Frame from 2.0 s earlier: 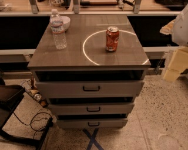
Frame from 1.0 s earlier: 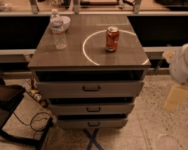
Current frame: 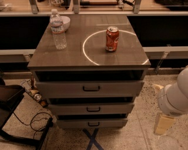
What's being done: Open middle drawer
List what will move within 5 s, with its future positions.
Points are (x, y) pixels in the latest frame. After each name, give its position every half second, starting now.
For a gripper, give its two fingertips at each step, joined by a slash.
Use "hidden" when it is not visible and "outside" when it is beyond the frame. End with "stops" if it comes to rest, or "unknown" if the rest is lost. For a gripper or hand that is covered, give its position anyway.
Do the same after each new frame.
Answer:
robot gripper: (153, 85)/(158, 133) (140, 92)/(143, 136) (121, 102)/(127, 140) (117, 103)/(120, 138) (113, 104)/(116, 137) (109, 106)/(113, 137) (106, 107)/(109, 136) (102, 109)/(106, 138) (98, 109)/(103, 138) (96, 108)/(101, 137) (94, 108)/(100, 135)

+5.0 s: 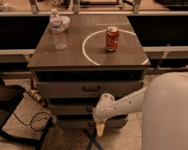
gray drawer with black handle: (91, 107) (91, 107) (91, 107) (91, 107) (91, 108) (91, 110) (91, 112) (91, 114) stops
robot gripper: (94, 108)/(100, 135) (94, 108)/(100, 135) (94, 109)/(99, 136) (93, 111)/(97, 129) (93, 112)/(95, 115) (93, 116)/(95, 119) (94, 119)/(95, 122) (95, 122)/(96, 125) (95, 122)/(96, 125) (96, 122)/(97, 125) (97, 121)/(98, 125)

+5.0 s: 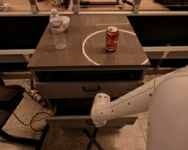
robot gripper: (97, 121)/(98, 125) (100, 117)/(101, 121) (104, 114)/(105, 117) (105, 117)/(106, 120) (107, 118)/(108, 121) (108, 118)/(109, 121) (108, 118)/(110, 121) (109, 116)/(110, 119) (108, 115)/(110, 118) (110, 114)/(111, 117) (111, 112)/(112, 115)

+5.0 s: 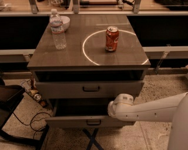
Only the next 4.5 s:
gray drawer with black handle: (91, 114) (91, 114) (92, 116) (92, 119) (92, 122) (92, 125) (92, 126) (92, 126) (92, 128) (92, 132)
robot gripper: (111, 112)/(112, 115) (111, 114)/(112, 116) (112, 117)/(113, 120) (113, 122)/(114, 125) (113, 128)/(114, 131) (110, 134)/(112, 137) (110, 136)/(111, 139) (110, 136)/(111, 139) (109, 131)/(112, 142) (108, 123)/(113, 147)

